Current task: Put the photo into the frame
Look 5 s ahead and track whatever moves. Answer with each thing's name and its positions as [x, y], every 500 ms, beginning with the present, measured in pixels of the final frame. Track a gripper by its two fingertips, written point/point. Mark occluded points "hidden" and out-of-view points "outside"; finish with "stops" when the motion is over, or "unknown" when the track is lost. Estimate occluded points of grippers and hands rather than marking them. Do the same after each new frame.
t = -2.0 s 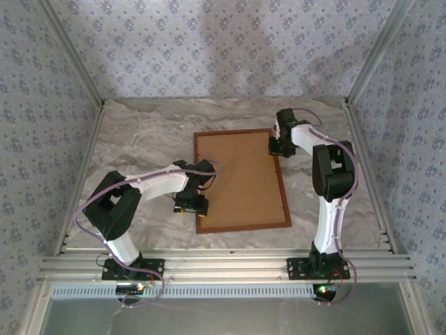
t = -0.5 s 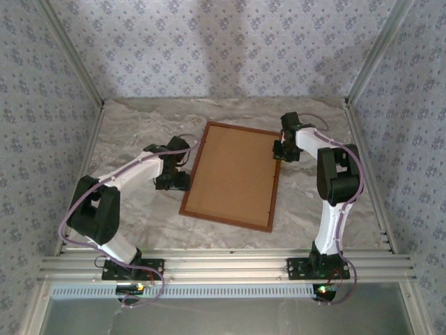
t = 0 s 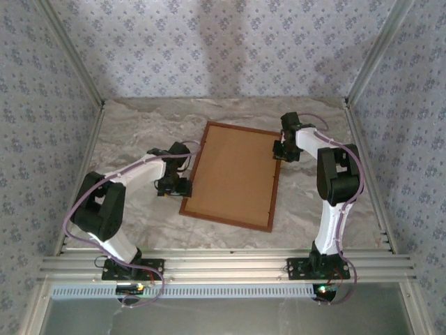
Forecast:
wooden picture frame: [236, 174] [236, 174] [236, 174] [236, 174] [236, 174] [236, 174] [234, 174] [227, 173] [220, 173] [218, 173] [222, 174]
robot's left gripper: [169, 195]/[186, 196] [171, 196]/[187, 197] [173, 199]/[189, 198] [174, 197]/[190, 197] [168, 185]/[185, 183] [173, 184]/[189, 181] [181, 169]/[194, 170] [177, 165]/[191, 166] [161, 163]/[179, 161] [155, 206]/[177, 194] [163, 195]/[182, 182]
robot's right gripper: [277, 158]/[281, 159] [277, 158]/[281, 159] [277, 158]/[281, 159] [277, 158]/[281, 159] [277, 158]/[281, 159] [276, 159]/[285, 162] [274, 174]/[287, 177] [258, 195]/[271, 196] [252, 170]/[265, 171] [256, 135]/[275, 132] [260, 142]/[273, 141]

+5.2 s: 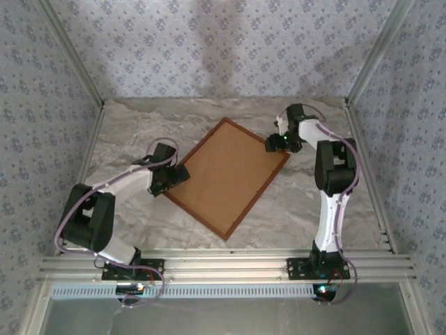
wooden picture frame: [224, 175] [226, 178] [227, 176] [227, 176] [230, 178] [233, 179] stops
robot's left gripper: [164, 188]/[184, 177] [175, 164]/[195, 155] [172, 147]/[193, 140] [162, 182]/[183, 172] [172, 177]/[191, 168] [177, 161]/[196, 155] [168, 174]/[182, 172] [172, 175]/[182, 174] [177, 176]/[183, 175] stops
robot's right gripper: [267, 150]/[281, 150] [276, 179]/[291, 181] [280, 161]/[294, 162] [274, 162]/[290, 163] [275, 181]/[290, 183] [279, 170]/[292, 172] [286, 147]/[297, 149] [282, 150]/[293, 151] [282, 150]/[293, 151] [280, 151]/[292, 151] [276, 152]/[290, 150]

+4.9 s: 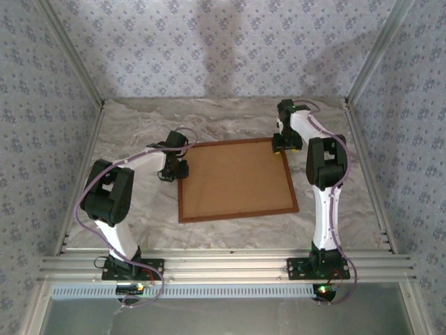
robot's right gripper: [277, 153]/[291, 151] [274, 152]/[288, 151] [282, 143]/[296, 143] [282, 150]/[296, 149] [281, 150]/[295, 150] [281, 151]/[295, 150] [278, 154]/[293, 151] [280, 158]/[295, 157] [291, 176]/[307, 177] [291, 179]/[308, 180] [288, 179]/[304, 181]

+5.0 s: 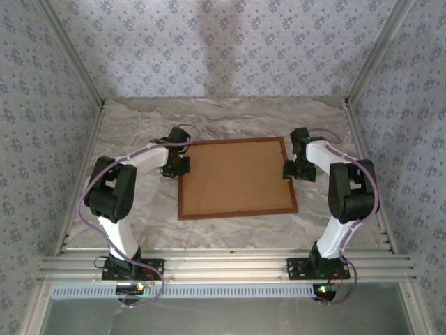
robot's left gripper: [180, 172]/[181, 172] [179, 172]/[180, 172] [178, 171]/[178, 171] [181, 171]/[182, 171] [181, 172]/[182, 171] [181, 172]/[182, 171] [181, 172]/[181, 171] [170, 163]/[179, 162] [160, 157]/[174, 156] [159, 155]/[172, 154] [165, 154]/[177, 152]
robot's right gripper: [288, 179]/[304, 181] [284, 179]/[300, 177] [279, 181]/[296, 177] [276, 175]/[294, 175] [286, 177]/[303, 177] [288, 180]/[305, 181] [287, 180]/[305, 181] [284, 166]/[299, 167] [280, 165]/[287, 166] stops

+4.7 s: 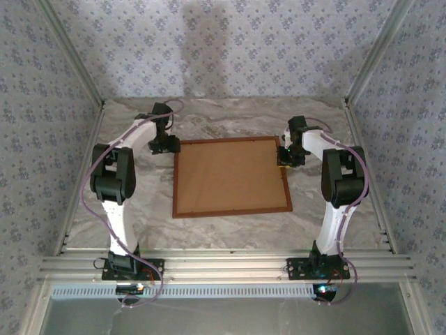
robot's left gripper: [163, 153]/[175, 152] [165, 154]/[177, 152] [166, 156]/[178, 154] [172, 156]/[183, 155] [173, 154]/[186, 154] [165, 151]/[178, 150] [165, 153]/[178, 152] [167, 154]/[181, 153] [168, 154]/[181, 152] [161, 147]/[176, 145] [157, 186]/[172, 183]

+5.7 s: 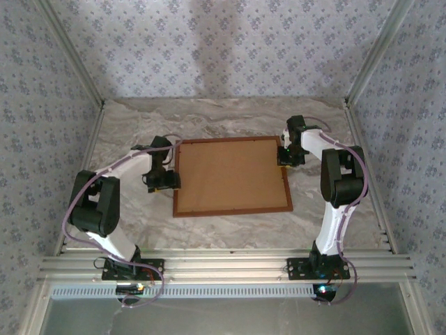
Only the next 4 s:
robot's left gripper: [160, 191]/[176, 188] [164, 193]/[179, 190] [162, 189]/[177, 187] [161, 190]/[177, 188] [165, 191]/[180, 191] [167, 190]/[183, 191] [169, 184]/[187, 184] [175, 192]/[197, 187] [185, 198]/[206, 193]
robot's right gripper: [280, 165]/[284, 165] [280, 165]/[284, 165] [280, 165]/[284, 165] [280, 165]/[284, 165] [280, 165]/[284, 165] [280, 164]/[284, 164] [276, 157]/[291, 158] [279, 165]/[297, 167] [278, 164]/[289, 166]

